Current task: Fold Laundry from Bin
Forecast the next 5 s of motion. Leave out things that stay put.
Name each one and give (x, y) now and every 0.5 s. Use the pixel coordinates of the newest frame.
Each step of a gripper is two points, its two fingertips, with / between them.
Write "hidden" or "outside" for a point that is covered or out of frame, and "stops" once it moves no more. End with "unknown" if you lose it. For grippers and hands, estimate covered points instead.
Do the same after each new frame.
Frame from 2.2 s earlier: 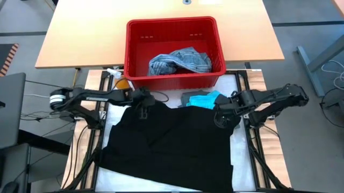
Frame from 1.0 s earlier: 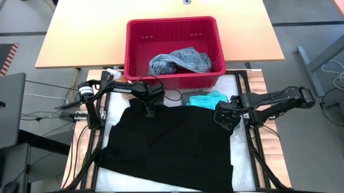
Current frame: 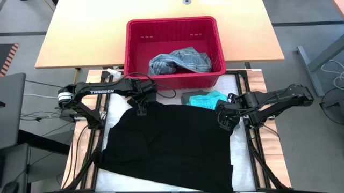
black shirt: (171, 145) (171, 146) (171, 146) (171, 146) (171, 146) (171, 146) (171, 147) (170, 149) (167, 153) (165, 158) (164, 160)
robot's left gripper: (148, 103)/(148, 103) (147, 106)/(147, 106) (146, 107)/(146, 107) (145, 106)/(145, 106) (145, 106)/(145, 106) (144, 107)/(144, 107) (144, 107)/(144, 107) (138, 112)/(138, 112) (129, 142)/(129, 142) (131, 160)/(131, 160) (132, 158)/(132, 159)
robot's right gripper: (221, 116)/(222, 113) (219, 115)/(222, 106) (220, 116)/(223, 108) (222, 112)/(223, 110) (221, 116)/(223, 110) (225, 121)/(227, 113) (225, 118)/(225, 118) (227, 128)/(227, 128) (222, 161)/(222, 161) (218, 182)/(218, 181) (218, 189)/(220, 183)

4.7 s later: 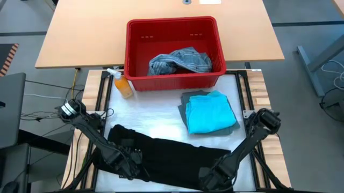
robot's left gripper: (132, 159)/(132, 159) (133, 157)/(133, 158) (122, 152)/(121, 159) (133, 126)/(133, 132) (130, 126)/(131, 132) (126, 128)/(127, 133) (120, 135)/(120, 135) (124, 128)/(124, 130) (126, 124)/(127, 131) (123, 127)/(124, 133) (123, 128)/(124, 133)
robot's right gripper: (216, 187)/(217, 185) (213, 179)/(214, 172) (205, 168)/(206, 162) (205, 167)/(205, 160) (207, 167)/(207, 160) (208, 167)/(208, 160) (207, 165)/(207, 158) (206, 162)/(206, 155) stops

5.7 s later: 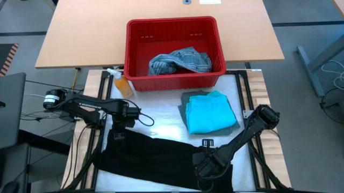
robot's left gripper: (119, 137)/(119, 137) (109, 140)/(109, 140) (96, 156)/(96, 156) (88, 161)/(88, 161) (95, 148)/(95, 148) (106, 127)/(106, 127) (101, 127)/(101, 128) (127, 133)/(127, 139) (135, 129)/(134, 134) (132, 125)/(132, 131) (133, 118)/(134, 123)
robot's right gripper: (204, 162)/(204, 155) (203, 159)/(203, 153) (203, 158)/(202, 152) (203, 158)/(203, 152) (201, 157)/(201, 150) (200, 155)/(200, 148) (203, 157)/(204, 150) (226, 160)/(230, 155) (226, 154)/(231, 150) (234, 155)/(235, 154) (240, 158)/(241, 157)

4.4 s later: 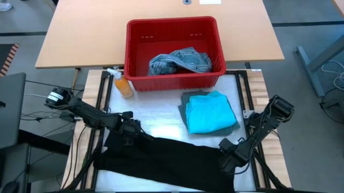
black shirt: (164, 159) (166, 157) (168, 154) (168, 153) (169, 153) (169, 153) (169, 153) (169, 153) (169, 153) (171, 153) (166, 152)
robot's left gripper: (131, 126)/(131, 132) (132, 119)/(134, 125) (141, 110)/(142, 115) (157, 133)/(157, 140) (185, 170)/(183, 178) (206, 187)/outside (210, 184)/(208, 190) (204, 179)/(201, 185) (202, 182)/(201, 184) (204, 185)/(204, 185) (203, 181)/(203, 181)
robot's right gripper: (231, 154)/(232, 153) (240, 159)/(241, 158) (240, 159)/(244, 155) (235, 171)/(242, 167) (237, 164)/(244, 161) (240, 164)/(246, 159) (240, 165)/(247, 160) (238, 163)/(245, 158) (235, 161)/(241, 157) (238, 171)/(238, 170) (238, 161)/(238, 160)

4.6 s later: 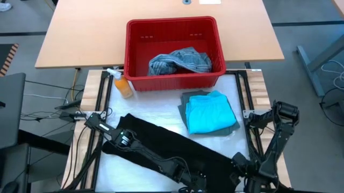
black shirt: (171, 153) (165, 152) (160, 151) (149, 150) (141, 147) (138, 145) (136, 144) (134, 143) (134, 143) (134, 143) (144, 148)
robot's left gripper: (204, 185)/(204, 185) (203, 183)/(203, 183) (191, 176)/(191, 176) (161, 166)/(161, 166) (147, 161)/(147, 161) (134, 149)/(134, 149) (127, 147)/(127, 147) (127, 147)/(127, 147) (127, 147)/(127, 147) (128, 147)/(128, 147) (132, 147)/(132, 147)
robot's right gripper: (238, 168)/(239, 168) (235, 160)/(235, 159) (213, 156)/(213, 156) (177, 146)/(177, 145) (154, 132)/(154, 131) (136, 121)/(136, 120) (125, 118)/(125, 117) (134, 118)/(136, 111) (160, 144)/(162, 137) (155, 154)/(155, 153) (158, 159)/(158, 159)

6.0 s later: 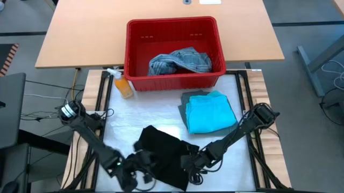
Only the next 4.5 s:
robot's left gripper: (158, 154)/(160, 161) (178, 155)/(179, 162) (182, 144)/(182, 153) (183, 142)/(183, 150) (182, 142)/(181, 150) (182, 145)/(182, 146) (169, 151)/(169, 151) (147, 153)/(147, 153) (139, 158)/(139, 158) (132, 158)/(133, 161)
robot's right gripper: (184, 168)/(184, 168) (195, 162)/(195, 162) (195, 164)/(195, 163) (194, 165)/(194, 164) (193, 162)/(193, 162) (193, 162)/(193, 161) (193, 162)/(193, 161) (188, 164)/(188, 163) (176, 177)/(176, 176) (173, 179)/(173, 178)

